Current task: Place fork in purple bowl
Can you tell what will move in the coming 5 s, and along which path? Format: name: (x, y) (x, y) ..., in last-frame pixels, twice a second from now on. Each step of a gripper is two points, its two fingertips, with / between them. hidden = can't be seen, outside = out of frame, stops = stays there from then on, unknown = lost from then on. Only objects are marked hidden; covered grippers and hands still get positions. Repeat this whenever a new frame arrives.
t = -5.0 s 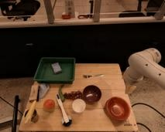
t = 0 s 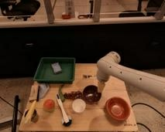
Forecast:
robot's right gripper: (99, 92)/(98, 76) (98, 91)/(98, 76) (98, 85)/(95, 70) (98, 83)/(93, 68) (98, 81)/(92, 68) (96, 81)/(90, 69) (95, 81)/(88, 69) (95, 81)/(90, 69) (95, 82)/(91, 72) (93, 79)/(92, 76) (93, 77)/(92, 77)

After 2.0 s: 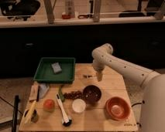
silver fork: (93, 76) (93, 76) (93, 76) (93, 76) (93, 76) (93, 76) (93, 76) (93, 76) (94, 77) (95, 79) (96, 80)
robot's right gripper: (98, 81)/(92, 68) (96, 81)/(90, 69) (95, 81)/(88, 69) (95, 81)/(90, 69) (95, 82)/(91, 72) (93, 79)/(92, 76) (93, 77)/(92, 77) (92, 78)/(92, 77) (91, 77)/(91, 76) (90, 76)/(89, 76) (95, 77)/(94, 76)

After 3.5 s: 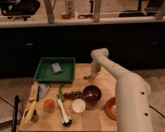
silver fork: (93, 76) (94, 77) (95, 79) (96, 80) (97, 81) (97, 82) (98, 83) (99, 85) (100, 86) (101, 87) (99, 88)
robot's right gripper: (92, 78)/(92, 77) (91, 77)/(91, 76) (90, 76)/(89, 76) (95, 77)/(94, 76) (97, 79)/(97, 78) (100, 81)/(100, 80) (101, 84)/(100, 83) (100, 87)/(99, 86) (99, 89)/(98, 88) (98, 91)/(97, 89) (100, 94)/(95, 88)

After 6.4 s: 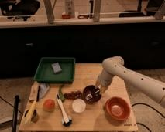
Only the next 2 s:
robot's right gripper: (101, 96)/(94, 87) (102, 97)/(94, 86) (98, 92)/(96, 89) (97, 91)/(97, 90) (100, 95)/(94, 87)

